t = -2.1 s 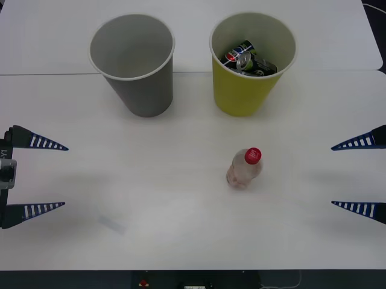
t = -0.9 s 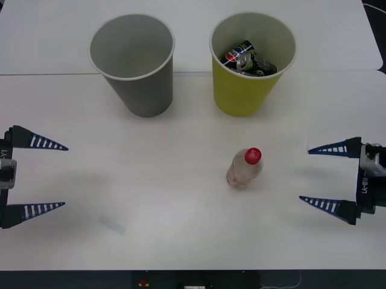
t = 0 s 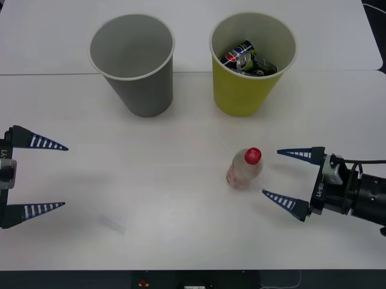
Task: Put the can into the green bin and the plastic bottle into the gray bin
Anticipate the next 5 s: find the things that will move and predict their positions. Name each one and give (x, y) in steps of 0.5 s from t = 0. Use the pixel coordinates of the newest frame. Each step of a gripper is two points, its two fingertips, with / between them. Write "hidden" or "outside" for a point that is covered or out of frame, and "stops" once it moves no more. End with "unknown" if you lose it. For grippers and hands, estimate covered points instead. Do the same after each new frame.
plastic bottle with red cap: (244, 169) (244, 169) (244, 169) (244, 170) (242, 167) (251, 157) (260, 146) (267, 131) (260, 93) (235, 57) (200, 30)
robot's right gripper: (266, 190)/(279, 154) (244, 188)/(259, 153) (227, 185)/(244, 151) (225, 178)/(235, 156) (229, 171)/(233, 163) (234, 170)/(237, 161) (245, 160)/(248, 151) (250, 136)/(255, 129) (244, 99)/(250, 93) (217, 61)/(224, 53) (182, 33)/(188, 25)

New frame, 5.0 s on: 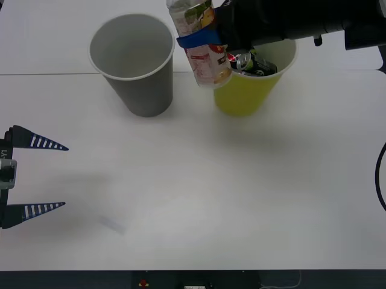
plastic bottle with red cap: (200, 30) (161, 16) (134, 15) (132, 31) (134, 50) (136, 69) stops
robot's right gripper: (182, 33)/(188, 25) (144, 15)/(152, 9) (117, 11)/(125, 5) (111, 18)/(125, 7) (102, 20)/outside (138, 18)/outside (181, 42)/(205, 6) (230, 86)/(246, 43) (270, 138)/(278, 87) (297, 172)/(301, 119) (307, 188)/(310, 138)

